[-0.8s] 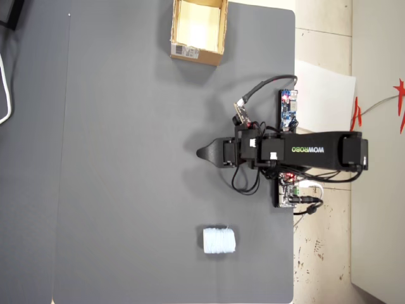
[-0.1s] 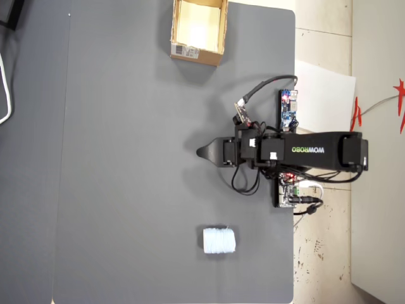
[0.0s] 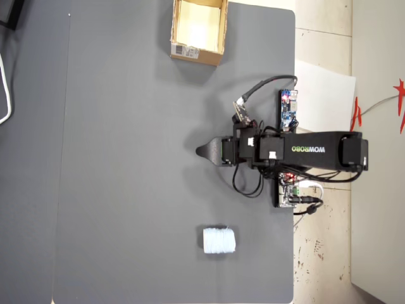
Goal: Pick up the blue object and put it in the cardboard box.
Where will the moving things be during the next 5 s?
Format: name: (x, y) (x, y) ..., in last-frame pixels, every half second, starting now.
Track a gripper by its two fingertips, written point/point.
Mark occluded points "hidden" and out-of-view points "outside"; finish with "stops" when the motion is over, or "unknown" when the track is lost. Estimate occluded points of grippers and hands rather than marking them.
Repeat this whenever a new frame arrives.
light blue spool of thread: (219, 241) (219, 241) (219, 241) (219, 241) (219, 241) (220, 237) (215, 235) (190, 199) (178, 130) (182, 83) (189, 44)
black robot gripper: (196, 151)/(197, 151) (207, 190)/(208, 188) (217, 229)/(219, 224) (219, 248)/(223, 229) (220, 257)/(223, 230) (218, 248)/(221, 227) (207, 245)/(215, 226) (178, 190)/(188, 188) (174, 109)/(178, 122) (185, 63)/(186, 80) (200, 26)/(196, 46)

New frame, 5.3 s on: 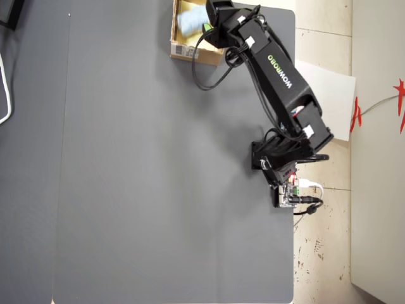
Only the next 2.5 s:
black robot gripper: (208, 4)/(202, 25) (188, 20)/(191, 46) (181, 88)/(186, 101) (191, 134)/(194, 137) (196, 143)/(198, 144) (197, 143)/(199, 144)

